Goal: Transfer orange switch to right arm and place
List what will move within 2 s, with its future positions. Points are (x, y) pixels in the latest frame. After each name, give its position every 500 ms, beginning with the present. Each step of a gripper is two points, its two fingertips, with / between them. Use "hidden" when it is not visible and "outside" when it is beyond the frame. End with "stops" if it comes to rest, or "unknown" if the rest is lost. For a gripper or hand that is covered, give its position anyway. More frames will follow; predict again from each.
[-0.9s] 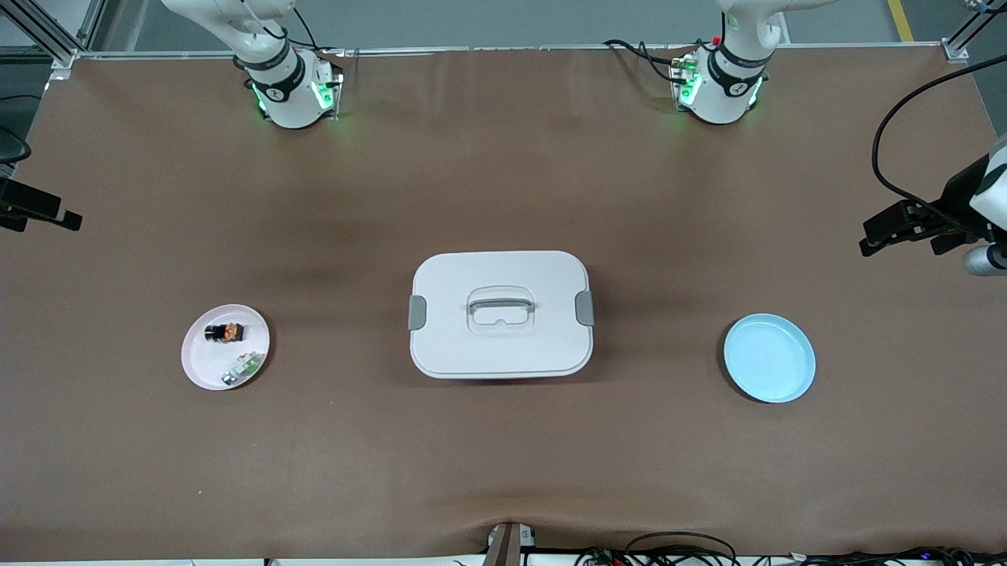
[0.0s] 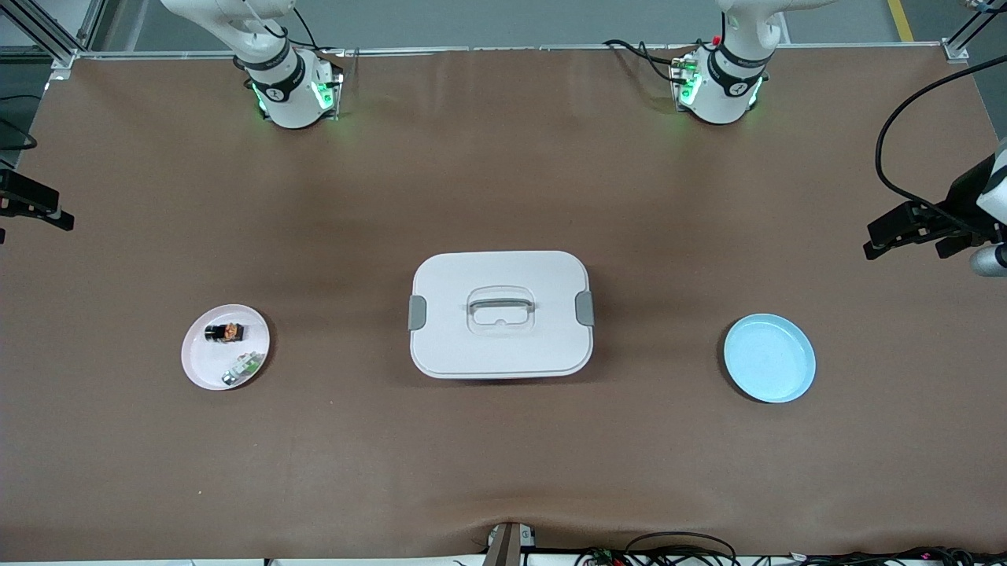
robot's right gripper: (5, 237)/(70, 225) (31, 232)/(99, 225) (12, 209)/(82, 205) (5, 195)/(72, 198) (8, 194)/(74, 197)

